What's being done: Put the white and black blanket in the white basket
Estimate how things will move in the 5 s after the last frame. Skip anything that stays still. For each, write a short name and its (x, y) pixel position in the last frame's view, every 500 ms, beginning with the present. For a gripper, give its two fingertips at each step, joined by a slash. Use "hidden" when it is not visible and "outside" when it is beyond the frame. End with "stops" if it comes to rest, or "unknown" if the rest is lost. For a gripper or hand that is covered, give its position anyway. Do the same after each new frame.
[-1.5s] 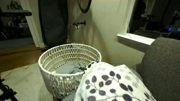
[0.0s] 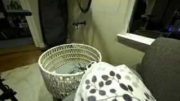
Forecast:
gripper: (5, 29)/(3, 16) (32, 35)/(26, 24) (60, 40)/(50, 31) (86, 41)/(72, 34) (100, 47)/(85, 41) (106, 54)/(90, 47) (106, 58)/(91, 51) (103, 60)/(90, 52) (106, 60)/(94, 52) (108, 63)/(97, 55) (110, 68)/(99, 60)

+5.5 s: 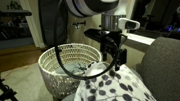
white and black leaf-patterned blanket: (111, 86) (111, 86) (111, 87) (111, 87) (110, 87) (110, 87) (111, 86) (112, 83) (112, 78) (109, 71) (106, 65)
gripper: (117, 70)/(105, 62) (117, 75)/(106, 66) (116, 79)/(105, 69) (115, 80)/(105, 70) (113, 82)/(103, 72) (111, 82)/(105, 76) (111, 79)/(110, 78) (113, 69)/(112, 68) (109, 55)/(108, 55) (104, 40)/(103, 40) (96, 27)/(96, 27)

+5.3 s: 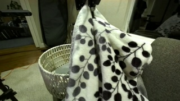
white and black leaf-patterned blanket: (104, 61) (94, 56) (84, 53) (77, 50) (74, 45) (70, 38) (66, 33) (66, 33) (66, 32) (77, 48) (75, 66)
gripper: (92, 18)/(91, 18) (85, 7)/(84, 7) outside outside outside outside outside outside outside outside outside

